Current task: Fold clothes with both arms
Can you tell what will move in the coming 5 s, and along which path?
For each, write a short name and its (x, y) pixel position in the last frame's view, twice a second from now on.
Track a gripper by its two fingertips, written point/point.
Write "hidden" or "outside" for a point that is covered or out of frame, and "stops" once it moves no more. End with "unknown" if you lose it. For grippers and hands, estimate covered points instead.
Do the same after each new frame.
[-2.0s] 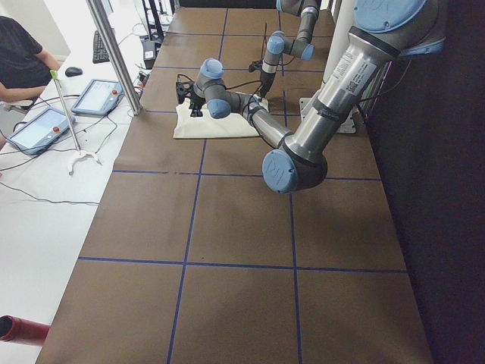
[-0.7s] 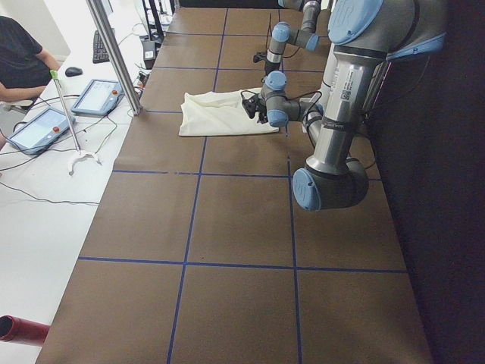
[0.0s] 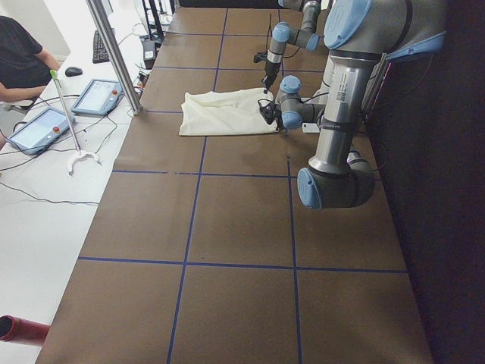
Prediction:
robot's left gripper: (277, 129)/(272, 121) (278, 131)/(274, 125) (277, 129)/(277, 129) (285, 114)/(285, 114) (282, 99)/(282, 99) (243, 102)/(243, 102) (213, 113)/(212, 113) (206, 121)/(205, 121) (215, 130)/(214, 125) (226, 132)/(226, 132) (237, 126)/(237, 126)
robot's right gripper: (265, 93)/(266, 93) (265, 93)/(266, 92) (265, 92)/(266, 92) (274, 87)/(274, 86) (267, 75)/(268, 75) (236, 75)/(237, 75) (218, 84)/(218, 83) (215, 90)/(215, 90) stops

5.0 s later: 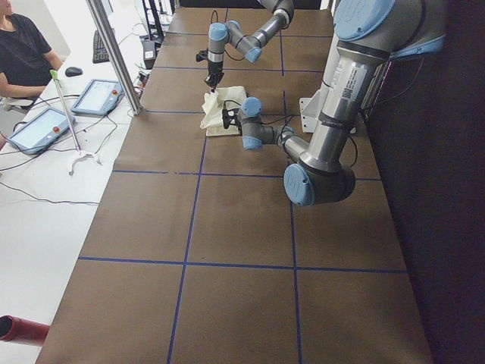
robot's left gripper: (238, 126)/(238, 126) (260, 123)/(260, 123) (260, 112)/(260, 111) (234, 114)/(234, 114) (238, 128)/(238, 128) (246, 127)/(246, 126) (227, 129)/(227, 129) (203, 167)/(203, 167) (193, 200)/(196, 192) (213, 227)/(217, 203) (212, 226)/(217, 202)
robot's right gripper: (213, 92)/(214, 91) (213, 92)/(214, 92) (204, 86)/(209, 82) (204, 84)/(212, 77) (205, 86)/(214, 79) (208, 81)/(216, 74) (207, 60)/(213, 53) (211, 23)/(213, 16) (224, 4)/outside stops

